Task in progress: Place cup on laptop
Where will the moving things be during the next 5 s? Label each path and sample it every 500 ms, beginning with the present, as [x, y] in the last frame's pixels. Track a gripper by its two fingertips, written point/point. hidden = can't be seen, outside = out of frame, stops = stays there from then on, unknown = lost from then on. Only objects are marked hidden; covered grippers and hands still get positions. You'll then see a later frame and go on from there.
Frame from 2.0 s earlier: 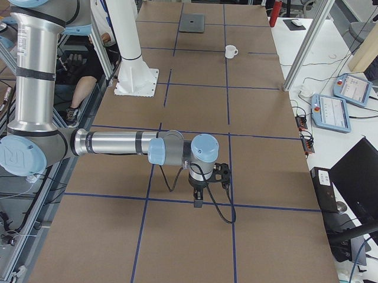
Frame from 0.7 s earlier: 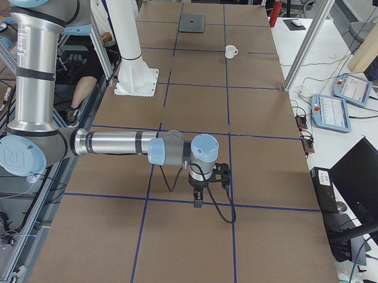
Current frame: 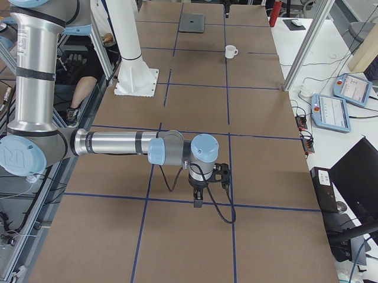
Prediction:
white cup: [231, 52] [231, 52] [231, 52] [231, 52] [232, 50] [231, 43] [217, 32] [203, 22] [194, 16] stops
robot's left gripper: [225, 15]/[226, 18] [234, 36]/[236, 41] [238, 43]/[241, 49] [236, 50]/[238, 55] [236, 53]/[237, 55] [238, 43]/[238, 44] [224, 28]/[224, 29] [205, 19]/[205, 20] [198, 18]/[198, 19] stops

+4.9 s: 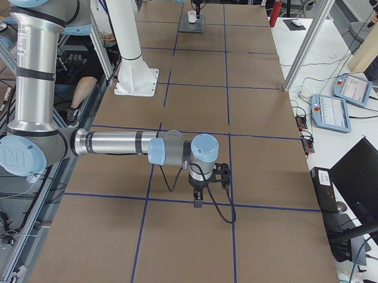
robot's left gripper: [198, 19]/[198, 20] [199, 19]/[198, 20] [199, 19]/[198, 21] [199, 16]/[199, 21] [203, 3]/[201, 8] outside outside outside outside stops

